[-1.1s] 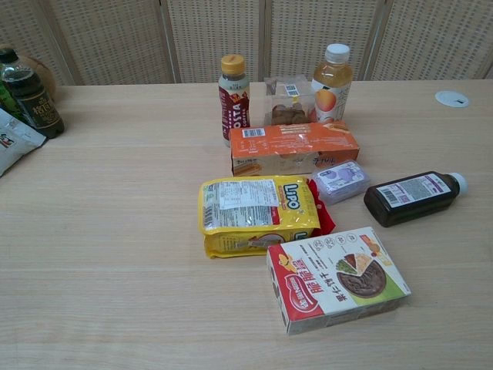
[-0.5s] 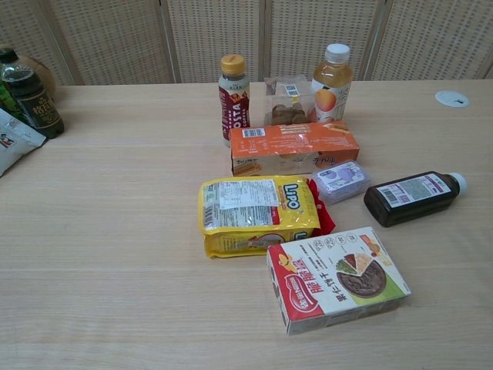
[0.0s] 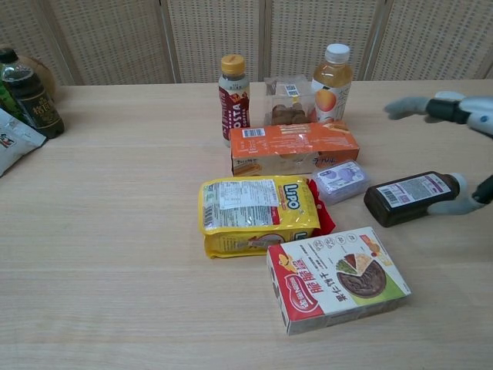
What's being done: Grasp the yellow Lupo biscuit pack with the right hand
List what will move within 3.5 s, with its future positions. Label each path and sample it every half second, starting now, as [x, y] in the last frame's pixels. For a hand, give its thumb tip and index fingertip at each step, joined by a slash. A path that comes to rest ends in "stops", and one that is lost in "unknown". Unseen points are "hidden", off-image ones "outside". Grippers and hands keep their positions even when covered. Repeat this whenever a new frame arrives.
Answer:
yellow biscuit pack: [263, 216] [263, 216] [263, 216] [263, 216] [262, 216] [257, 214] [244, 184] [232, 136]
red and white Nestle biscuit box: [337, 279] [337, 279] [337, 279] [337, 279] [337, 279] [338, 287] [341, 300] [341, 299]
five-fingered robot hand: [428, 210]/[385, 109] [347, 231]/[307, 135] [280, 242]/[250, 152] [263, 238]/[239, 152] [256, 242]/[239, 159] [248, 232]/[234, 175] [230, 195]/[222, 143] [216, 146]/[210, 89]

